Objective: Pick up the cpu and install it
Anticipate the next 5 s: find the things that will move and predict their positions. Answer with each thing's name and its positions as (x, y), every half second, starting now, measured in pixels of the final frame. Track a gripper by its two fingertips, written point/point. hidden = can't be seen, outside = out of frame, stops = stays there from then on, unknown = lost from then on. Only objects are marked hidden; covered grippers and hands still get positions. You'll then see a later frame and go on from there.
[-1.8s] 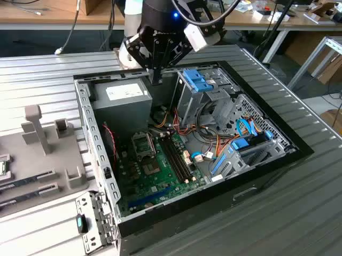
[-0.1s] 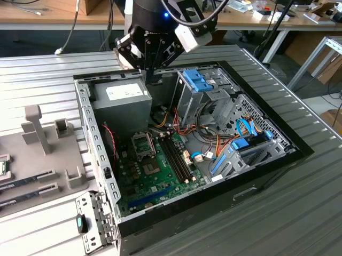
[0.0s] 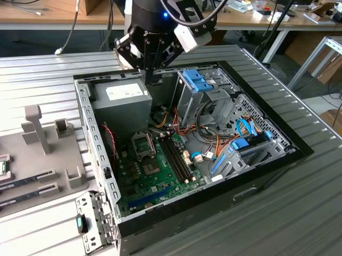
gripper: (147, 81)/(147, 81) (145, 81)/(145, 81) (144, 82)/(144, 82) (143, 82)/(143, 82) (142, 82)/(141, 82) (141, 82)/(140, 82) (140, 82)/(140, 82) (139, 82)/(139, 82) (139, 82)/(138, 82) stops

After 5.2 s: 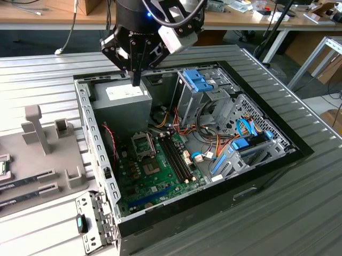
gripper: (135, 83)/(135, 83) (133, 83)/(133, 83) (131, 83)/(131, 83) (129, 84)/(129, 84) (127, 84)/(127, 84) (125, 84)/(125, 84) (123, 84)/(123, 84) (120, 85)/(120, 85) (117, 85)/(117, 85) (115, 85)/(114, 85) (113, 86)/(113, 86)

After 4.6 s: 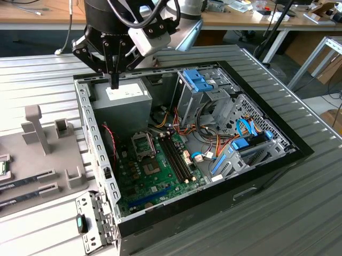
gripper: (114, 85)/(114, 86) (112, 86)/(112, 86) (111, 86)/(110, 86) (109, 86)/(109, 86) (108, 86)/(107, 86) (106, 87)/(105, 87) (104, 87)/(104, 87) (102, 87)/(102, 87) (100, 87)/(100, 87) (98, 88)/(98, 88) (97, 88)/(96, 88)

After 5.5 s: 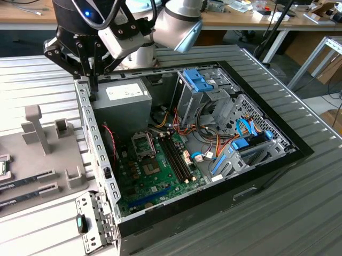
gripper: (94, 88)/(94, 88) (90, 89)/(90, 89) (88, 89)/(88, 89) (85, 89)/(85, 89) (83, 90)/(83, 90) (81, 90)/(80, 90) (78, 90)/(78, 90) (76, 91)/(75, 91) (73, 91)/(73, 91) (70, 91)/(70, 91) (68, 92)/(68, 92)

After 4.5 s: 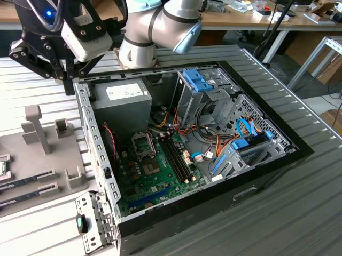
gripper: (70, 91)/(70, 91) (68, 92)/(68, 92) (66, 92)/(65, 92) (62, 93)/(62, 93) (59, 93)/(59, 93) (56, 93)/(55, 94) (52, 94)/(52, 94) (50, 94)/(49, 94) (48, 95)/(47, 95) (46, 95)/(45, 95) (44, 95)/(43, 95)

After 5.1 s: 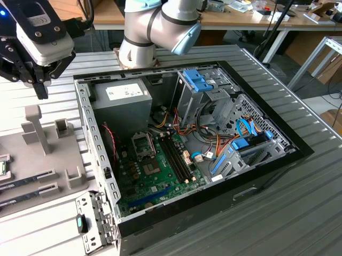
gripper: (43, 95)/(43, 95) (41, 96)/(40, 96) (39, 96)/(38, 96) (36, 96)/(36, 96) (33, 97)/(33, 97) (31, 97)/(30, 97) (28, 98)/(28, 98) (26, 98)/(26, 98) (25, 99)/(24, 99) (23, 99)/(22, 99) (21, 100)/(20, 100)

